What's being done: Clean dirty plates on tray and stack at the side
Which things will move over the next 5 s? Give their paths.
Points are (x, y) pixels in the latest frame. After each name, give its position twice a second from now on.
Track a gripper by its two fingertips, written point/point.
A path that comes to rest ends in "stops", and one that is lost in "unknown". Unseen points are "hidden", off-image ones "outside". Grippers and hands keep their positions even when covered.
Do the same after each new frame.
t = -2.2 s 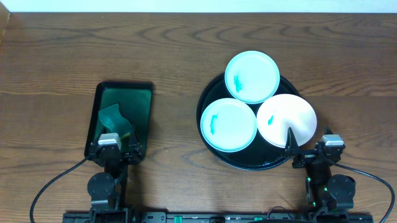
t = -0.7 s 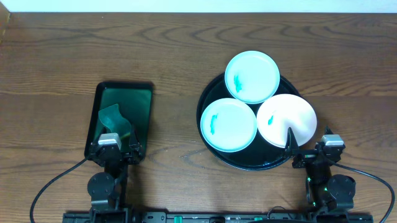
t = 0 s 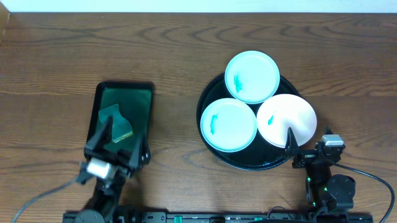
green and yellow sponge: (115, 123) (115, 123) (115, 123) (115, 123) (115, 123) (114, 124) (113, 124) (110, 110) (113, 117) (148, 116) (190, 113)
robot's left gripper: (111, 115)/(143, 126) (103, 86)/(132, 87) (94, 105)/(119, 96) (98, 126)/(119, 115) (105, 127)/(125, 117) (109, 130)/(127, 121) (116, 126)/(118, 126) (109, 112)/(111, 111) (114, 115)/(116, 114) (113, 103)/(114, 102) (198, 115)/(200, 115)

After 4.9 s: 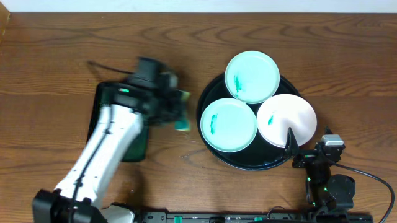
green and yellow sponge: (181, 111) (226, 120) stops
robot's left gripper: (185, 113)/(186, 113) (226, 123)/(228, 123) (211, 125)/(233, 124) (166, 95)/(189, 88) (162, 98)/(185, 92) (163, 102)/(186, 95) (170, 104)/(193, 98) (183, 105)/(206, 102) (198, 108)/(218, 107) (219, 120)/(237, 121) (221, 126)/(239, 129)
robot's right gripper: (291, 129)/(324, 128) (295, 122)/(331, 117) (287, 109)/(323, 100) (257, 97)/(275, 90) (248, 99)/(258, 97) (246, 110)/(255, 107) (245, 111)/(253, 108) (250, 111)/(254, 110) (251, 114)/(251, 114) stops

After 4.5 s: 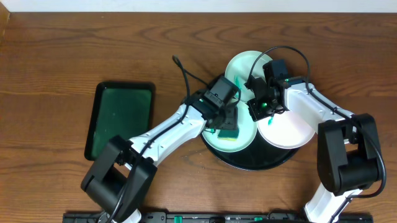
mint green plate: (252, 77) (252, 77) (252, 77) (252, 77) (252, 77) (252, 77) (252, 77) (253, 77) (254, 78) (256, 79) (260, 81)
white plate: (287, 121) (287, 121) (287, 121) (287, 121) (287, 121) (287, 121) (287, 121) (286, 122) (284, 125) (282, 128) (280, 133)
robot's left gripper: (219, 120)/(237, 121) (221, 126)/(239, 129) (226, 126)/(233, 127) (219, 126)/(236, 127) (220, 121)/(233, 123) (222, 122)/(234, 123) (225, 124)/(227, 124) (205, 123)/(207, 123) (216, 110)/(217, 110) (217, 122)/(219, 122) (201, 111)/(202, 111)

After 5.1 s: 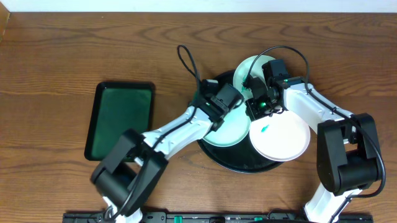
mint green plate: (223, 120) (223, 120) (222, 121) (223, 116) (231, 93) (232, 85) (235, 87) (281, 73) (311, 77) (334, 87) (334, 87)
robot's left gripper: (201, 107)/(203, 107) (220, 111)/(222, 111) (197, 108)/(199, 108) (164, 89)/(166, 89) (111, 106)/(113, 105) (109, 107)/(111, 106) (109, 107)/(111, 106) (109, 108)/(111, 107) (110, 108)/(111, 108) (110, 108)/(112, 107) (113, 108)/(115, 107)
robot's right gripper: (248, 113)/(248, 113) (249, 113)/(249, 113) (248, 113)/(248, 113) (244, 103)/(244, 103) (252, 75)/(252, 75) (248, 56)/(248, 56) (247, 74)/(247, 74) (313, 61)/(313, 61) (360, 79)/(360, 79) (359, 91)/(365, 97) (317, 72)/(328, 78)

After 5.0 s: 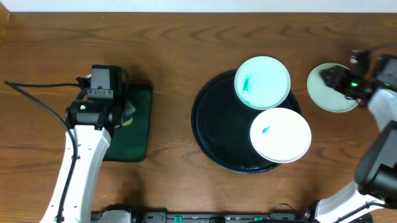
green and yellow sponge: (123, 111) (124, 110) (125, 109) (140, 103) (184, 93) (222, 98) (226, 105) (226, 103) (226, 102) hidden hidden
mint green plate: (262, 82) (260, 83) (259, 83) (247, 90) (231, 102) (228, 105) (226, 105) (226, 105) (226, 105) (220, 105) (222, 105)
robot's left gripper: (113, 108)/(115, 107) (116, 107)/(118, 106) (116, 106)/(118, 105) (129, 100)/(130, 99) (185, 93)/(187, 92) (226, 103)/(227, 103) (202, 104)/(204, 104) (215, 97)/(216, 97) (219, 101)/(220, 101) (192, 95)/(193, 95) (217, 100)/(218, 99)
robot's right gripper: (317, 72)/(328, 78) (282, 80)/(296, 80) (287, 82)/(288, 82) (271, 84)/(271, 84) (257, 99)/(257, 99) (252, 101)/(252, 101) (251, 101)/(251, 101) (250, 102)/(250, 102) (251, 102)/(251, 102) (246, 103)/(246, 103) (250, 102)/(250, 102)

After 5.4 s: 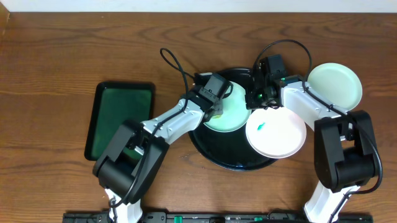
green and yellow sponge: (216, 103) hidden hidden (119, 103) (121, 105) (121, 105) (121, 105) (123, 105) stops
mint green plate: (224, 106) (225, 101) (236, 69) (242, 55) (249, 68) (282, 79) (337, 80) (336, 87) stops
white plate: (276, 131) (276, 129) (276, 129) (276, 129) (276, 129) (276, 129) (276, 129) (276, 129) (276, 129) (272, 128) (263, 123)
robot's left gripper: (203, 104)/(204, 104) (178, 82)/(179, 81) (120, 92)/(122, 91) (108, 102)/(109, 101) (109, 103)/(110, 102) (109, 104)/(110, 103) (109, 104)/(110, 103) (111, 104)/(112, 103) (114, 103)/(115, 102) stops
robot's right gripper: (250, 101)/(250, 101) (249, 88)/(249, 88) (257, 52)/(257, 52) (251, 43)/(251, 43) (254, 64)/(254, 64) (328, 61)/(328, 61) (364, 91)/(364, 91) (352, 84)/(363, 95) (293, 108)/(308, 118) (282, 127)/(304, 135) (287, 136)/(298, 140)

